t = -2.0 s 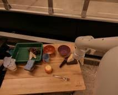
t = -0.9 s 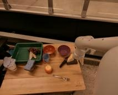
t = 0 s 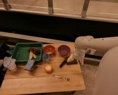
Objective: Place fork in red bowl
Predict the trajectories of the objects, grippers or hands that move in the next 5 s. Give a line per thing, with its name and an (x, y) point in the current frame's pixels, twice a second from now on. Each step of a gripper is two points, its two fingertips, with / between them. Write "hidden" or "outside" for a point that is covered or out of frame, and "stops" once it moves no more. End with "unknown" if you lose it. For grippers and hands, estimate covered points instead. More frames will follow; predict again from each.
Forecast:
metal fork: (62, 78) (62, 78) (62, 78) (62, 78) (62, 78) (62, 78) (62, 78) (62, 78) (62, 77) (62, 76) (62, 75)
robot's right gripper: (69, 61)/(82, 64) (67, 63)/(80, 65) (61, 69)/(74, 68) (58, 73)/(70, 70) (57, 73)/(70, 70) (56, 76)/(68, 72) (55, 79)/(67, 74) (57, 81)/(66, 78) (61, 79)/(63, 78) stops

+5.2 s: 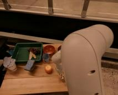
metal fork: (62, 74) (64, 65) (66, 57) (66, 57) (64, 53) (57, 48) (52, 45) (50, 45) (48, 45) (46, 44) (44, 44)
robot's right gripper: (62, 76)/(62, 75) (64, 66)/(65, 66) (67, 58)/(68, 58) (67, 58)/(68, 58) (66, 53)/(67, 53) (58, 47)/(59, 47) (53, 47)/(53, 47) (52, 47)/(53, 47) (49, 46)/(49, 46) (47, 46)/(48, 45) (46, 45)/(47, 45)

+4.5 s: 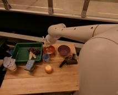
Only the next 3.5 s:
metal fork: (46, 44) (44, 44) (44, 43) (46, 43) (48, 43) (48, 43) (47, 44) (47, 45)
robot's right gripper: (47, 46)/(48, 45) (46, 45)/(47, 45) (47, 43)/(48, 43) (49, 41)/(50, 41) (50, 43)/(50, 43) (49, 46)/(49, 46) (48, 46)/(49, 46) (45, 46)/(51, 46)

